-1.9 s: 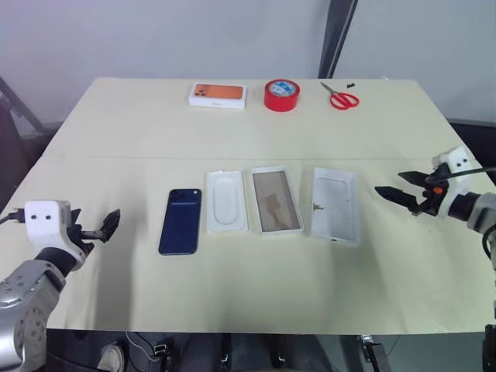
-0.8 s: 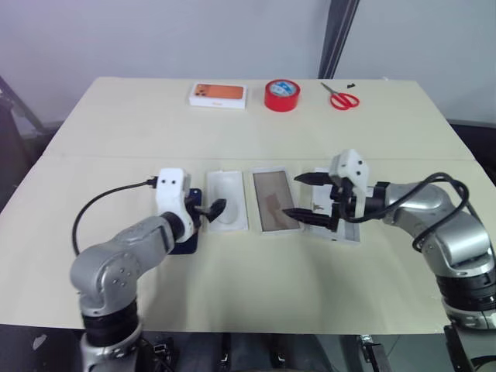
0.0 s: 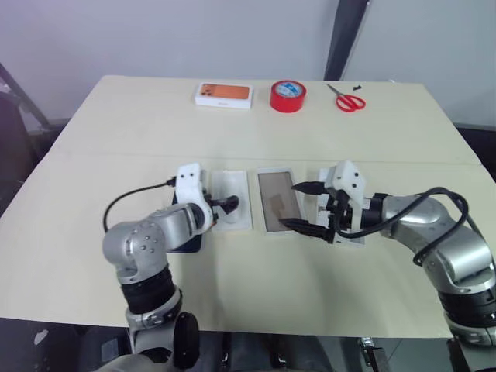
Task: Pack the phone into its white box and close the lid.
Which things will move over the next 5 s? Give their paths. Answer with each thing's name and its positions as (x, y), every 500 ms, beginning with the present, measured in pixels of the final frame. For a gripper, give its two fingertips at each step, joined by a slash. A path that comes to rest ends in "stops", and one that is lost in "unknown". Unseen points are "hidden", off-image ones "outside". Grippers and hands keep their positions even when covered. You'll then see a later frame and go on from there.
white insert tray: (231, 200) (234, 200) (229, 194) (224, 181) (213, 173) (219, 175) (244, 194) (246, 205) stops
white box base with brown interior: (281, 200) (281, 200) (281, 200) (280, 200) (257, 207) (251, 207) (247, 206) stops
left gripper: (238, 198)/(222, 208) (243, 198)/(229, 208) (227, 197)/(221, 202) (214, 186)/(214, 191) (200, 176)/(201, 184) (206, 177)/(206, 185) (233, 192)/(232, 202) (241, 200)/(234, 204) (223, 211)/(211, 207) (206, 222)/(188, 210) (197, 226)/(176, 210)
right gripper: (278, 220)/(291, 188) (277, 222)/(291, 189) (277, 231)/(288, 196) (276, 243)/(281, 218) (249, 246)/(251, 237) (244, 240)/(248, 214) (266, 232)/(271, 204) (260, 222)/(266, 196) (252, 214)/(256, 196) (244, 206)/(247, 197) (241, 201)/(244, 197)

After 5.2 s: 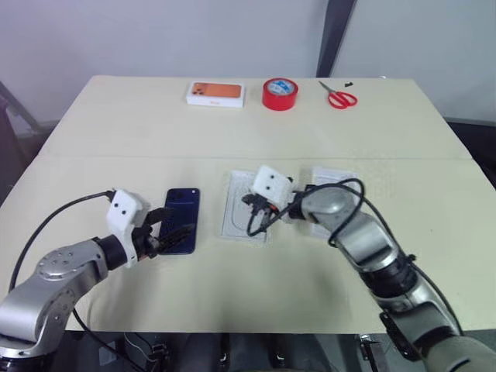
dark blue phone: (180, 221) (177, 222) (180, 222) (183, 221) (182, 221) (183, 212) (213, 198) (246, 199) (247, 203) (246, 205) (248, 207)
left gripper: (195, 226)/(174, 210) (168, 210)/(158, 218) (185, 220)/(169, 228) (190, 223)/(179, 229) (189, 224)/(181, 229) (187, 216)/(182, 220) (213, 205)/(209, 208) (248, 205)/(242, 208) (254, 204)/(243, 208) (241, 197)/(231, 202) (223, 203)/(218, 204)
right gripper: (242, 200)/(245, 197) (210, 204)/(213, 200) (194, 227)/(195, 221) (192, 230)/(193, 224) (194, 228)/(195, 222) (211, 213)/(213, 208) (248, 194)/(251, 191) (272, 191)/(275, 188) (274, 192)/(277, 189) (273, 193)/(276, 190) (274, 203)/(276, 199)

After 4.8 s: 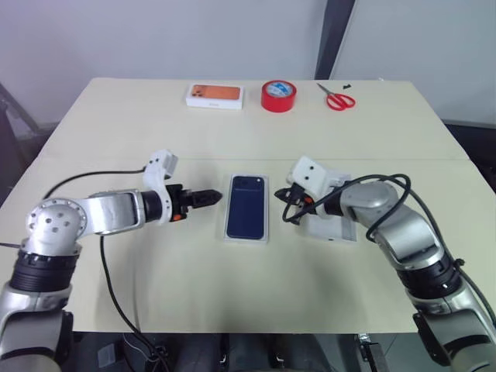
dark blue phone: (246, 207) (250, 207) (284, 214) (305, 224) stops
white insert tray: (246, 206) (250, 208) (284, 215) (305, 224) stops
white box base with brown interior: (246, 208) (250, 209) (284, 215) (305, 225) stops
white box lid with blue phone picture: (332, 205) (336, 206) (345, 209) (353, 209) (355, 207) (354, 200) (339, 168) (261, 195) (274, 204) (287, 213) (290, 214)
left gripper: (222, 195)/(217, 199) (223, 212)/(219, 208) (263, 222)/(259, 218) (282, 230)/(277, 226) (260, 220)/(255, 213) (253, 209)/(248, 200) (233, 196)/(227, 189) (227, 191)/(221, 184) (258, 197)/(251, 190) (289, 203)/(282, 195) (254, 210)/(248, 202)
right gripper: (274, 195)/(277, 191) (274, 213)/(276, 208) (297, 243)/(299, 238) (314, 255)/(316, 250) (325, 219)/(341, 203) (324, 203)/(338, 207) (320, 169)/(328, 172) (262, 196)/(266, 195) (292, 199)/(294, 196) (323, 202)/(322, 197) (312, 209)/(313, 206)

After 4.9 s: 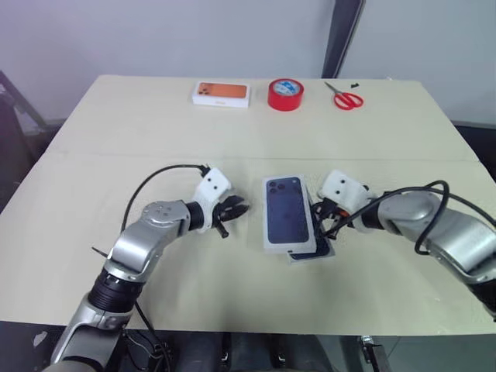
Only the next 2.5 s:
white box lid with blue phone picture: (288, 214) (297, 216) (304, 221) (308, 223) stops
left gripper: (250, 207)/(244, 199) (270, 223)/(266, 215) (279, 229)/(275, 220) (284, 226)/(279, 218) (286, 213)/(282, 204) (291, 205)/(287, 197)
right gripper: (311, 209)/(312, 205) (317, 210)/(319, 206) (325, 216)/(326, 212) (333, 217)/(335, 214) (333, 231)/(336, 228) (325, 253)/(328, 250)

